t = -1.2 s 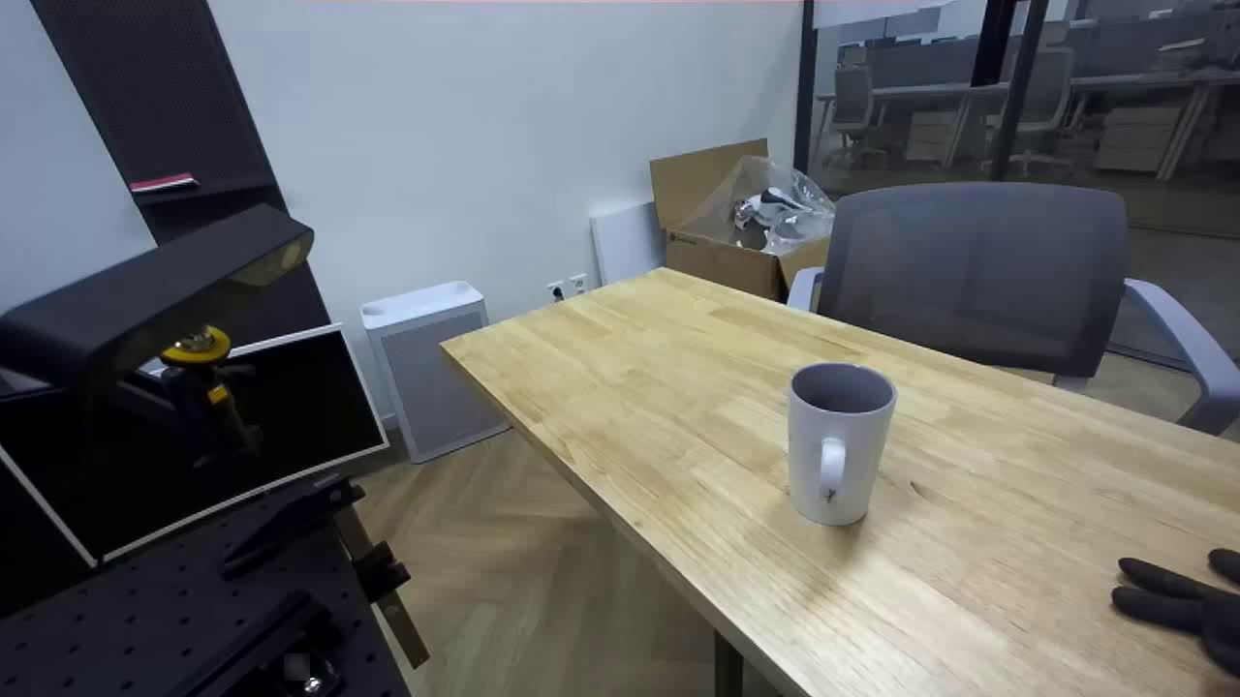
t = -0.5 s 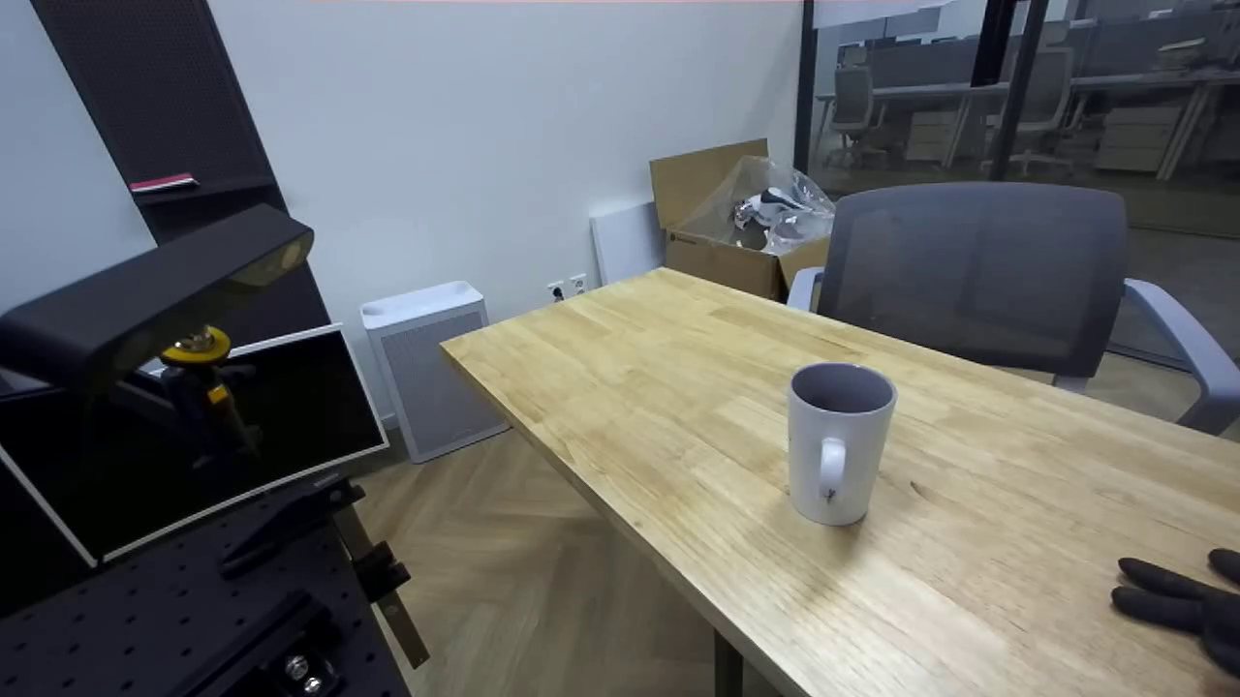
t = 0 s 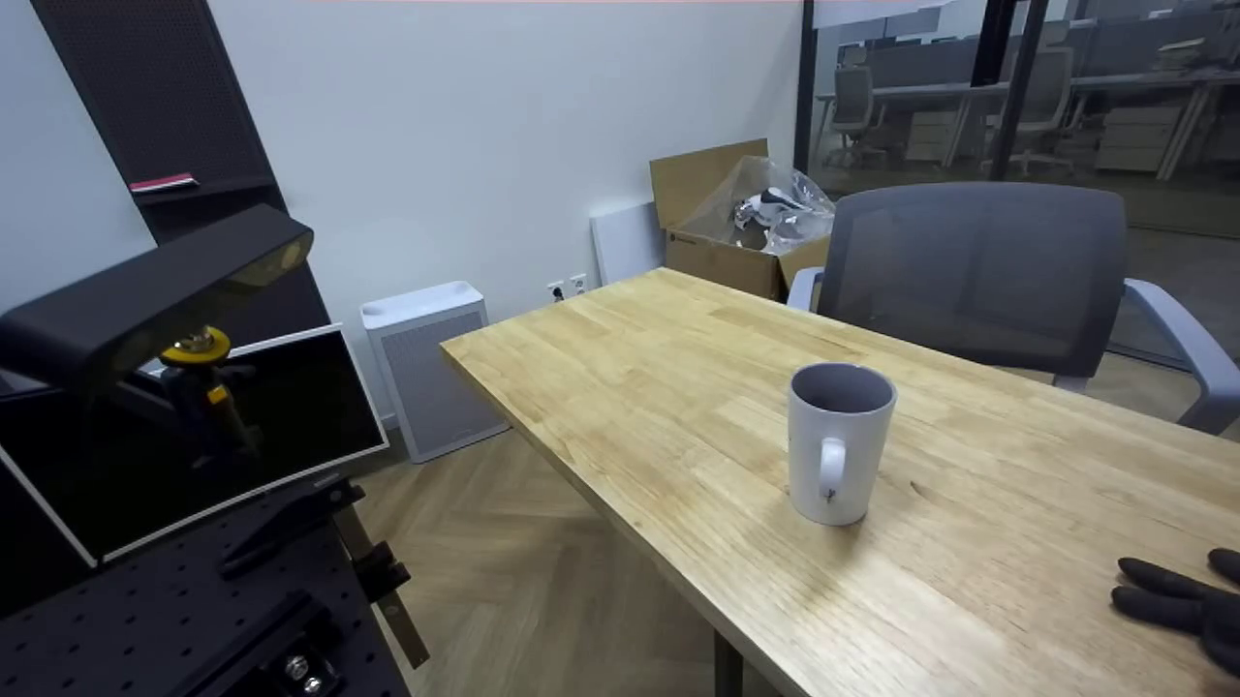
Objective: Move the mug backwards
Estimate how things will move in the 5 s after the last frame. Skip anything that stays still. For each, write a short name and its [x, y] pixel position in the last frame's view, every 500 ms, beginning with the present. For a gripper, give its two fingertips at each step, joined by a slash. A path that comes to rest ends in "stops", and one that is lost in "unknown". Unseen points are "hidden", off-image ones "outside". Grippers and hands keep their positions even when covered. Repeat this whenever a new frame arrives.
black two-finger Robotiq gripper: outside outside [800, 83]/[959, 74] [752, 137]/[901, 127] [736, 180]/[877, 177] [720, 224]/[853, 227] [722, 273]/[846, 279] [728, 317]/[846, 324] [728, 346]/[844, 354] [728, 374]/[842, 385] [738, 399]/[852, 409]

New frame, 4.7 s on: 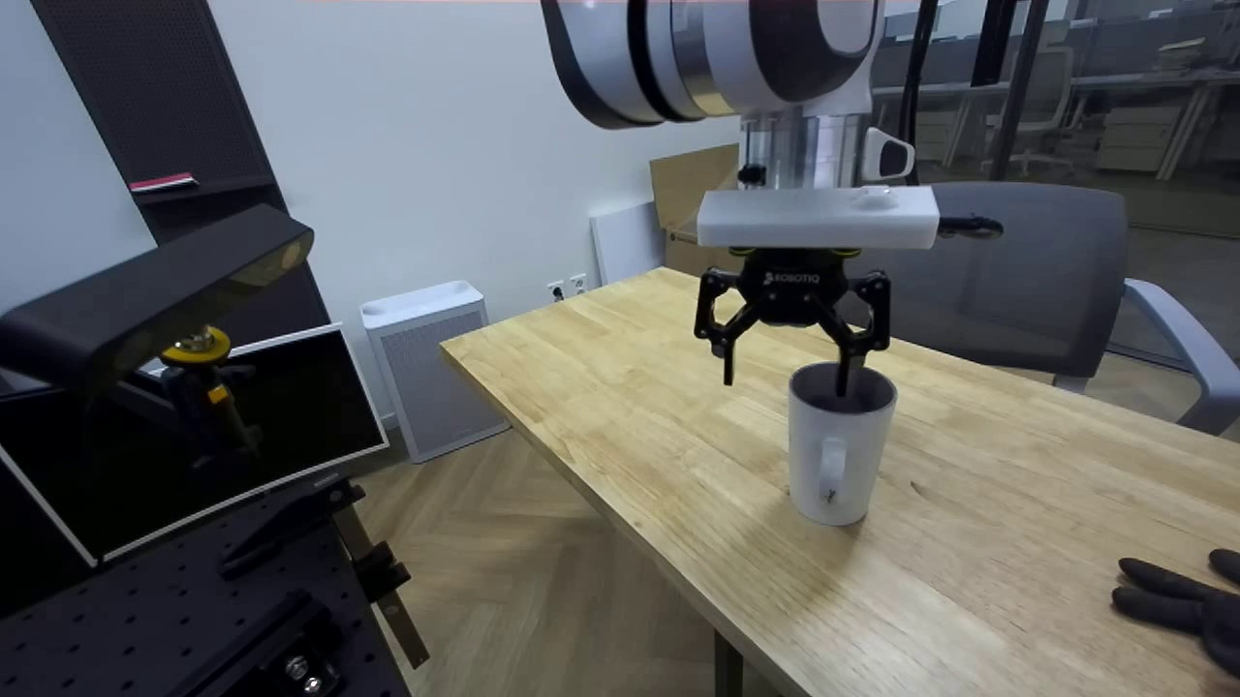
white mug with gray interior: [841, 443] [841, 443] [841, 443] [856, 447] [877, 453] [890, 421] [944, 421] [1054, 432] [1109, 438] [1130, 444] [1151, 450]
black two-finger Robotiq gripper: [728, 383]/[841, 395] [743, 407]/[857, 417] [771, 428]/[849, 430] [794, 438]/[845, 437] [814, 443]/[842, 442] [826, 412]/[846, 410] [876, 406]/[897, 405] [981, 414]/[1003, 414] [1034, 421]/[1060, 421] [1055, 428]/[1085, 428] [1077, 436]/[1111, 436]

